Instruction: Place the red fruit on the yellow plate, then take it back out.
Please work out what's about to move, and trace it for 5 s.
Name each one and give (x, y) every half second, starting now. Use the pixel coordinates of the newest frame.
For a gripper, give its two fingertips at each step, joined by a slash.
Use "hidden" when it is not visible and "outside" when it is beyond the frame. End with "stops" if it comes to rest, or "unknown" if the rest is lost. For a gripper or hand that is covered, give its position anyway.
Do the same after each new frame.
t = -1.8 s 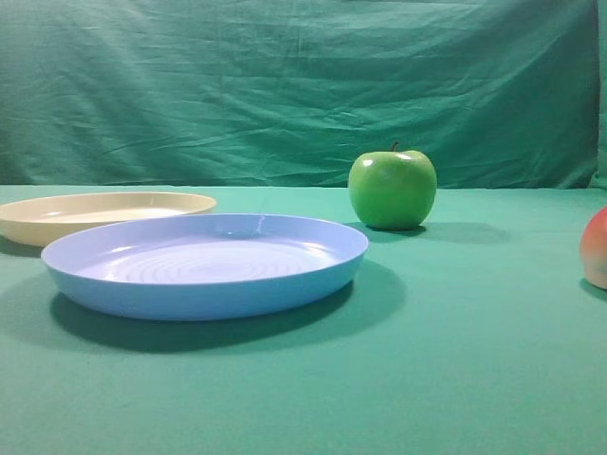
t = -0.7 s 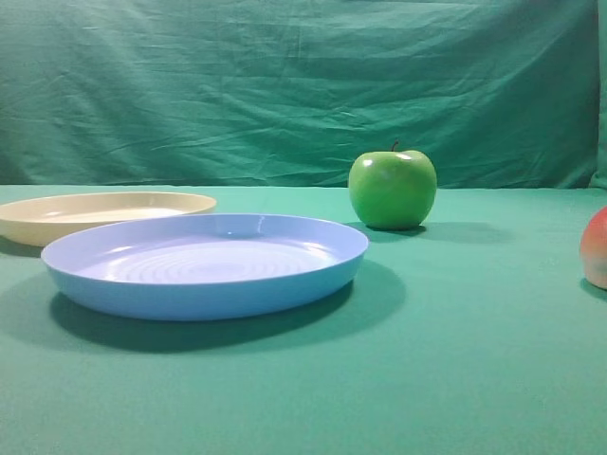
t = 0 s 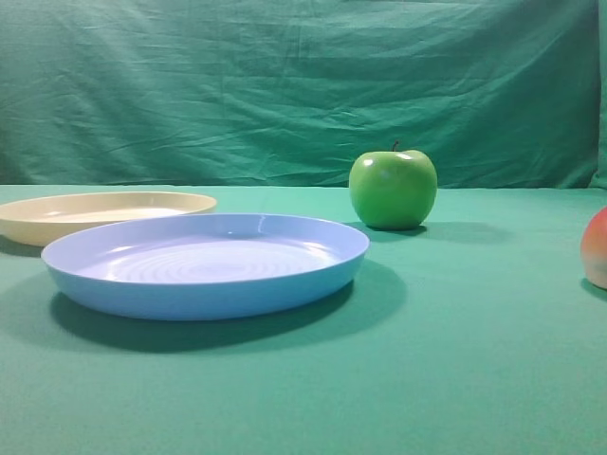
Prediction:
red fruit: (598, 247) (598, 247) (598, 247) (598, 247) (598, 247) (548, 195) (465, 107) (383, 19) (257, 81) (147, 165) (140, 187)
black robot gripper: outside outside outside outside (602, 216)/(605, 219) outside outside outside outside (112, 154)/(171, 138) (121, 83)/(156, 83)

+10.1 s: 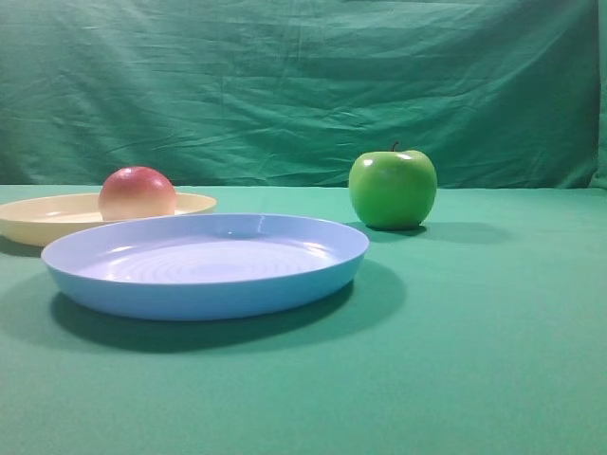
black robot gripper: outside outside outside outside outside (220, 42)/(243, 47) (160, 103)/(213, 103) (92, 174)/(180, 167) outside outside outside

